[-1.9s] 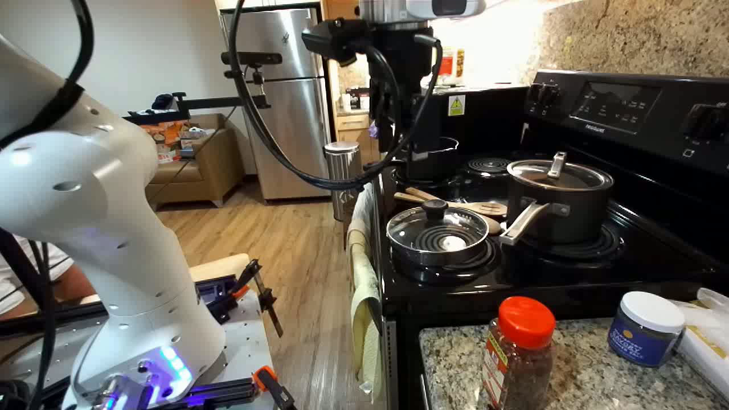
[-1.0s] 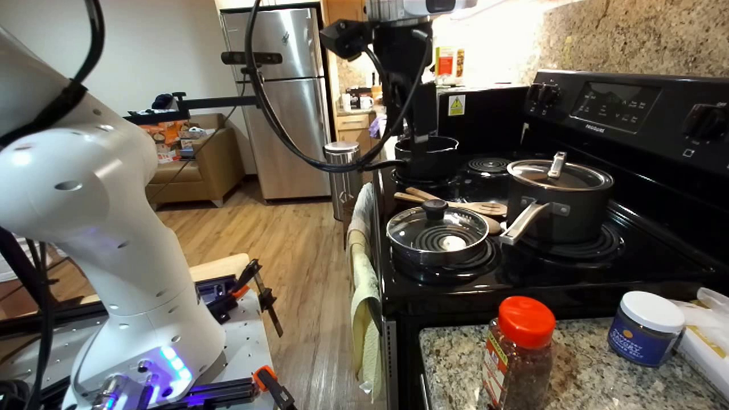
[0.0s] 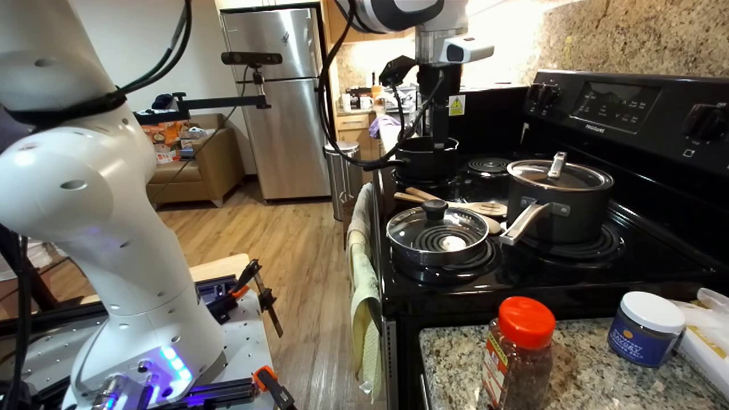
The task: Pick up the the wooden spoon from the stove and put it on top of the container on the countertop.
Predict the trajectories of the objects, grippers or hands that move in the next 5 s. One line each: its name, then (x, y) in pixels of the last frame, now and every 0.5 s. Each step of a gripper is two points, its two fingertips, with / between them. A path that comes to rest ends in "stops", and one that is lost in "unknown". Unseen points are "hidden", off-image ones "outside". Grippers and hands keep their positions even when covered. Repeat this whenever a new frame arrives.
gripper: (438, 158)/(437, 142) (428, 166)/(437, 150) (425, 176)/(444, 162) (422, 188)/(448, 179) (408, 191)/(435, 184) (408, 198)/(431, 192) (417, 200)/(427, 197) (419, 198)/(428, 196) (436, 182)/(437, 181) (438, 172)/(443, 169) (429, 178)/(447, 171)

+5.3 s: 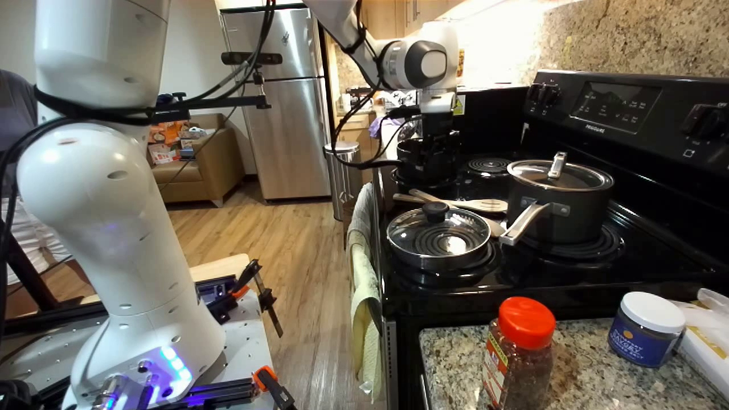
solid wooden spoon: (459, 212) (459, 212) (459, 212) (459, 212) (460, 212) (462, 211) (466, 210) (468, 207) (467, 200) (466, 191) (461, 177)
gripper: (423, 179)/(448, 172) (420, 186)/(446, 180) (417, 191)/(444, 186) (417, 196)/(444, 191) (421, 199)/(439, 196) (427, 199)/(434, 197) (428, 199)/(436, 197) (430, 197)/(436, 195) (428, 192)/(432, 190) (426, 187)/(429, 184) (423, 168)/(427, 165)

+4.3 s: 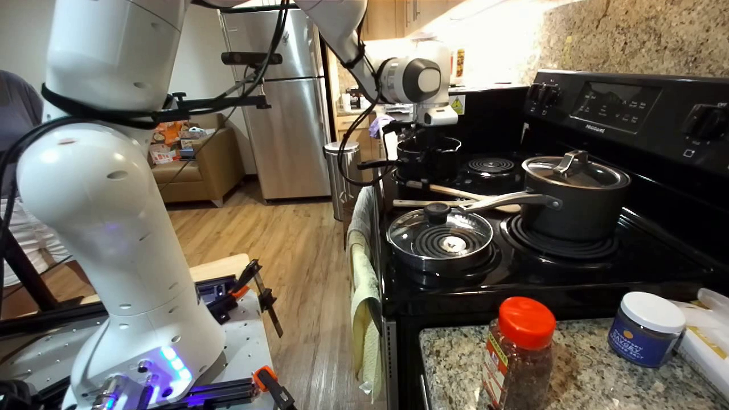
solid wooden spoon: (467, 196) (463, 182) (458, 167) (455, 162) (452, 163) (456, 160) (459, 187) (457, 186) (442, 173) (500, 191) (495, 248)
gripper: (426, 190)/(430, 187) (424, 175)/(427, 172) (416, 157)/(418, 155) (402, 156)/(403, 155) (403, 155)/(404, 154) (402, 145)/(404, 144) (383, 174)/(389, 171) (382, 175)/(388, 171) (373, 162)/(376, 157) (401, 184)/(405, 174) (406, 248)/(410, 238)

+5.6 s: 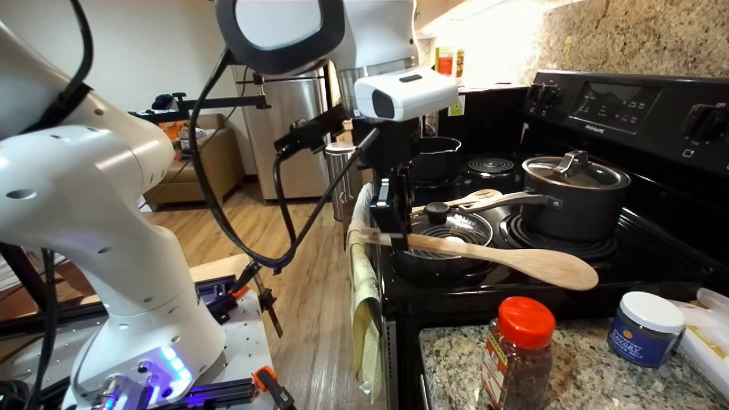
solid wooden spoon: (487, 254) (509, 277) (533, 297) (553, 311) (565, 313) (567, 317) stops
gripper: (401, 249)/(405, 239) (401, 264)/(406, 253) (418, 287)/(423, 274) (443, 292)/(446, 280) (452, 294)/(455, 282) (452, 296)/(455, 284) (448, 301)/(457, 274) (437, 278)/(451, 239) (365, 148)/(378, 127) (357, 127)/(367, 110) (381, 123)/(381, 112)

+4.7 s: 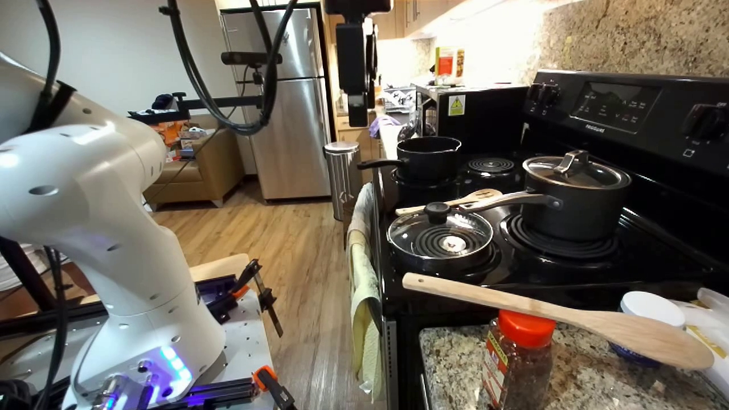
gripper: (359, 126)/(368, 111) (412, 130)/(400, 122) (489, 149)/(456, 142) (503, 187)/(469, 174) (497, 212)/(464, 197) (491, 210)/(474, 202) (493, 202)/(492, 202) (514, 199)/(503, 194) (514, 196)/(485, 184) (507, 194)/(472, 179) (502, 199)/(467, 184)

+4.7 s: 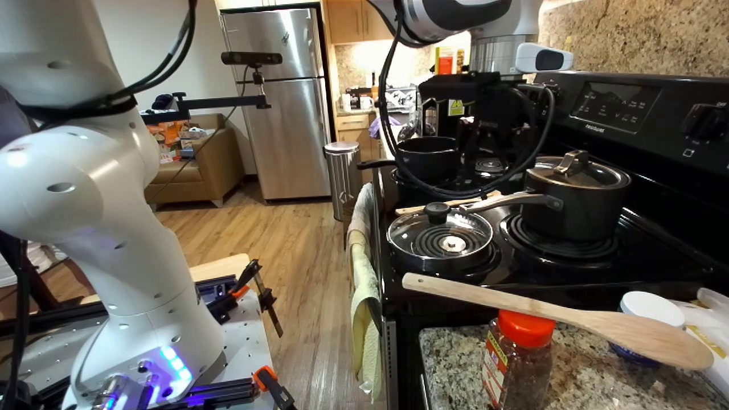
gripper: (505, 194)/(470, 180) (502, 202)/(466, 187) (507, 201)/(471, 187) (512, 201)/(475, 186) (516, 204)/(479, 188) (512, 203)/(487, 192) (520, 200)/(483, 184) (521, 202)/(484, 185) (522, 224)/(488, 207) (510, 232)/(495, 223) (503, 235)/(501, 234)

